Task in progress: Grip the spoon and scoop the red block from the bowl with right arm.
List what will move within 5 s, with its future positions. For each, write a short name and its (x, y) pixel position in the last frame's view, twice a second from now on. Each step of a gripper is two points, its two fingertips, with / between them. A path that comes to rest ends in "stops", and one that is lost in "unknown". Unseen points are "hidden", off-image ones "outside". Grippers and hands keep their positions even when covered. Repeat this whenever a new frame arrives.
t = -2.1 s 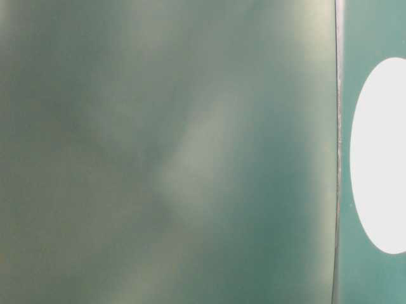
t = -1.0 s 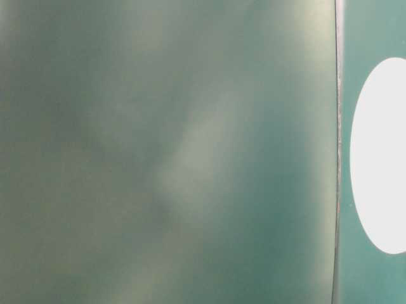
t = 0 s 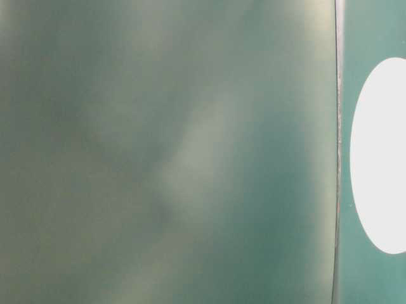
red plastic spoon: hidden (318, 34) (245, 45) (225, 70) (252, 107) (294, 105) (337, 93) (380, 82) (384, 104) (378, 133) (373, 163)
black robot gripper: outside outside (227, 2)/(235, 0) (204, 33)/(211, 30) (226, 79)/(232, 73) (267, 83)/(272, 77) (312, 78)/(314, 72) (356, 73)/(356, 67) (357, 92)/(357, 87) (348, 117)/(348, 112) (339, 141)/(339, 137)

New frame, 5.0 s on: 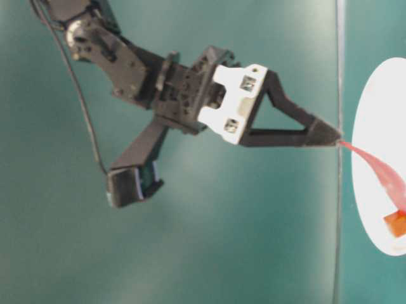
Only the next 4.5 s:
red plastic spoon: (373, 163) (365, 163) (350, 163) (312, 159) (283, 146) (253, 132) (213, 119) (204, 111) stops
small red-orange block: (397, 224) (384, 220) (364, 215) (314, 207) (279, 189) (248, 173) (209, 160) (201, 151) stops
black robot gripper: (339, 141)/(339, 137) (332, 139)/(332, 135) (319, 136)/(321, 133) (288, 128)/(291, 124) (263, 113)/(267, 110) (234, 97)/(238, 94) (195, 83)/(200, 80) (185, 74)/(186, 73) (187, 73)/(182, 75) (184, 74)/(180, 76)

